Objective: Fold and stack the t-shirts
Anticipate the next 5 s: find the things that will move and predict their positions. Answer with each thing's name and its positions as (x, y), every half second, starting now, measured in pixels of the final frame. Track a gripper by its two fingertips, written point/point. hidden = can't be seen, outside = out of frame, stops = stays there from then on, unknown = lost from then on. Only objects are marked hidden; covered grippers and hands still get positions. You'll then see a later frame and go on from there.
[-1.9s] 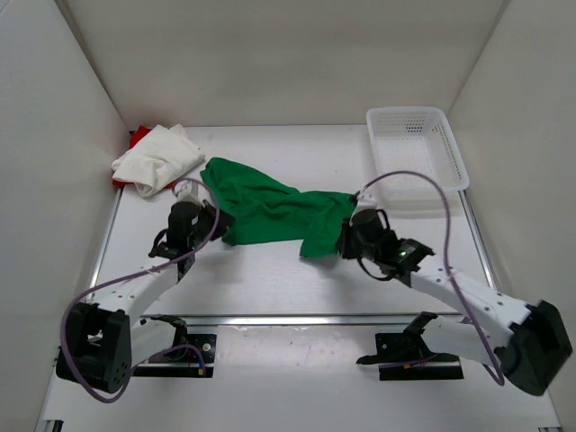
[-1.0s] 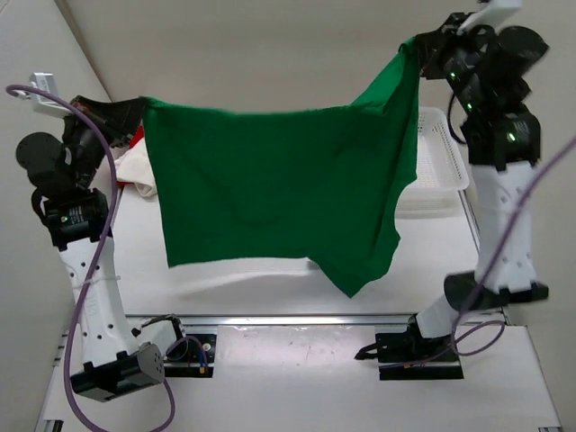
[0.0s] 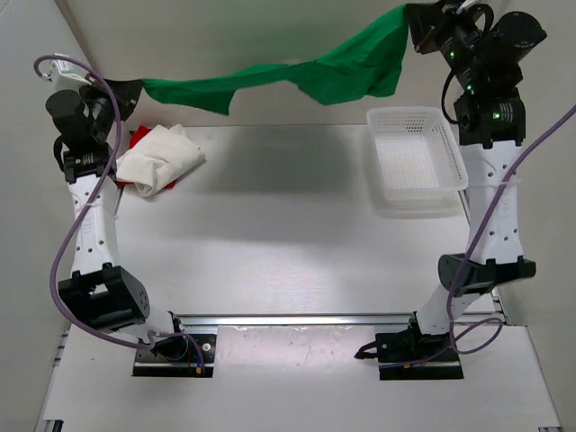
green t-shirt: (301, 74) (287, 167) (286, 207) (286, 210) (287, 204) stops
robot's left gripper: (141, 82)/(141, 82) (179, 196)/(179, 196) (181, 234)/(181, 234) (183, 237)/(183, 237) (190, 213)/(190, 213) (187, 208)/(187, 208) (190, 210)/(191, 208) (184, 238)/(189, 230) (192, 232)/(192, 232) (191, 229)/(191, 229) (183, 234)/(183, 234)
robot's right gripper: (404, 7)/(406, 7) (367, 222)/(369, 222) (357, 273)/(359, 273) (374, 247)/(376, 247) (369, 205)/(371, 206) (375, 196)/(377, 196) (371, 192)/(374, 193) (352, 190)/(354, 190) (354, 244)/(365, 247) (380, 249)/(386, 253) (383, 248)/(385, 249)

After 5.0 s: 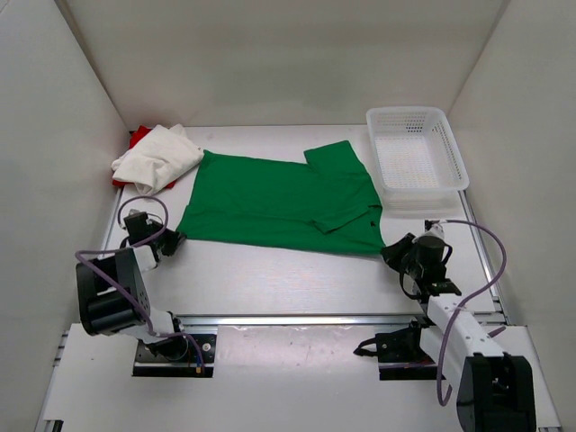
green t-shirt: (285, 201) (285, 215) (284, 220) (284, 220) (284, 220) (284, 220) (284, 220) (284, 220) (284, 220) (284, 224) (284, 235)
robot's left gripper: (183, 235)/(183, 235) (178, 266)/(179, 265) (198, 238)/(202, 235) (251, 246)/(254, 245) (242, 256)/(245, 255) (242, 251)/(245, 250) (257, 254)/(260, 253) (253, 252)/(256, 252) (259, 253)/(262, 252) (249, 261)/(251, 260) (228, 251)/(232, 249)
robot's right gripper: (383, 249)/(385, 250) (384, 261)/(389, 266) (357, 246)/(358, 246) (336, 246)/(337, 246) (329, 240)/(331, 240) (316, 201)/(317, 201) (334, 237)/(335, 237) (327, 209)/(329, 209) (326, 234)/(328, 234) (316, 259)/(318, 259) (322, 259)/(325, 258)

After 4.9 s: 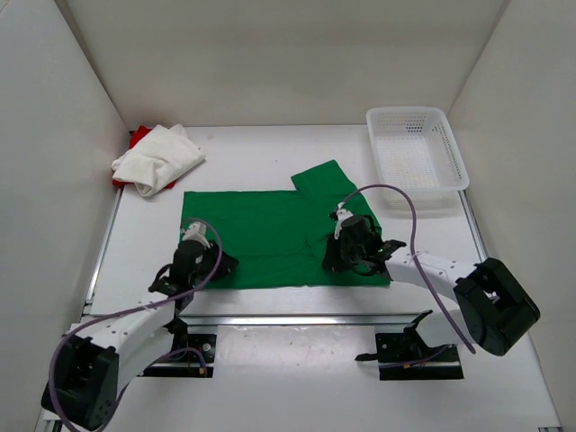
robot's left gripper: (234, 261)/(237, 260) (205, 206)/(208, 203) (183, 190)/(188, 185) (183, 193)/(188, 189) (184, 192)/(188, 189) (186, 191)/(186, 191) (190, 192)/(190, 192) (194, 191)/(194, 191) (195, 191)/(195, 191) (195, 191)/(195, 191) (188, 188)/(188, 188)
robot's right gripper: (322, 264)/(325, 264) (310, 253)/(312, 252) (313, 262)/(315, 261) (314, 258)/(316, 258) (325, 234)/(327, 234) (334, 206)/(339, 207) (340, 166)/(348, 168) (330, 163)/(340, 163) (331, 157)/(340, 157) (334, 160)/(336, 160) (338, 155)/(340, 155)

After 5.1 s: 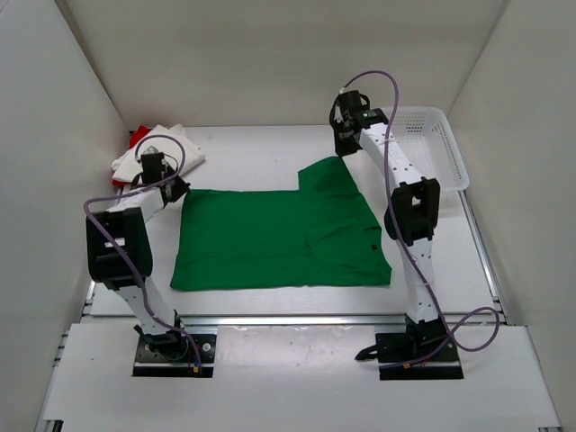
green t-shirt: (284, 234) (281, 241) (280, 248) (282, 253) stops
robot's left gripper: (187, 188)/(187, 188) (187, 193)/(187, 193) (176, 202)/(176, 202) (175, 232)/(175, 232) (175, 220)/(179, 216) (244, 237)/(247, 236) (251, 245)/(253, 244) (252, 245)/(254, 244) (253, 245)/(254, 244) (254, 241)/(256, 240) (256, 231)/(258, 230)
robot's right gripper: (339, 156)/(341, 156) (357, 203)/(359, 203) (372, 220)/(374, 220) (372, 256)/(373, 257) (365, 253)/(368, 253) (321, 232)/(331, 231) (321, 236)/(326, 235) (322, 236)/(332, 235) (321, 243)/(323, 243) (315, 269)/(321, 269) (330, 254)/(332, 254)

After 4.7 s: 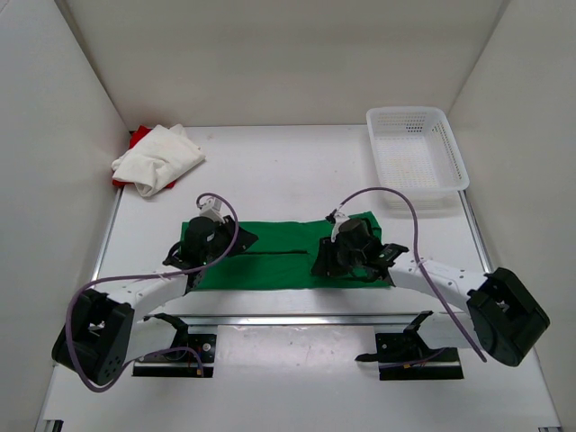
green t-shirt: (283, 254) (284, 254) (285, 255) (279, 241) (268, 213) (269, 211) (270, 209) (278, 209) (301, 211) stops
robot's left gripper: (255, 237)/(256, 236) (239, 236)/(241, 235) (225, 239)/(226, 237) (243, 227)/(245, 226) (248, 238)/(252, 236) (252, 234)/(253, 234) (255, 240)/(256, 240) (258, 246)/(260, 245) (243, 264)/(251, 264) (236, 269)/(246, 268) (250, 274)/(250, 274)
robot's right gripper: (313, 270)/(319, 269) (345, 265)/(347, 266) (347, 252)/(352, 254) (316, 219)/(318, 219) (297, 161)/(299, 161) (301, 177)/(305, 176) (284, 233)/(295, 233) (313, 221)/(314, 221) (323, 248)/(333, 249) (313, 288)/(322, 288) (311, 291)/(318, 292)

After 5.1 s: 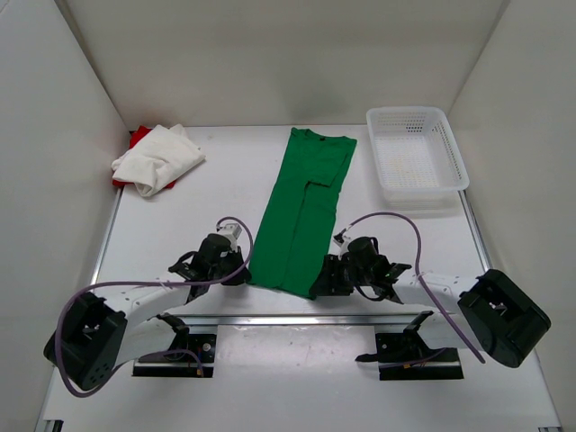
green t-shirt: (301, 212) (303, 209) (305, 205) (307, 198) (308, 195) (307, 195) (299, 207) (294, 212) stops
robot's left gripper: (250, 275)/(250, 275) (251, 288)/(251, 288) (263, 223)/(263, 223) (276, 184)/(276, 184) (269, 188)/(273, 187) (275, 223)/(277, 222) (268, 242)/(270, 241) (264, 251)/(266, 250) (256, 246)/(260, 245) (250, 258)/(258, 257) (254, 259)/(259, 258)
robot's right gripper: (309, 291)/(318, 292) (316, 306)/(318, 306) (333, 238)/(335, 238) (340, 203)/(342, 204) (336, 198)/(343, 201) (316, 209)/(318, 209) (295, 220)/(296, 220) (289, 205)/(291, 204) (310, 215)/(311, 215) (323, 255)/(326, 255) (326, 257)/(333, 257)

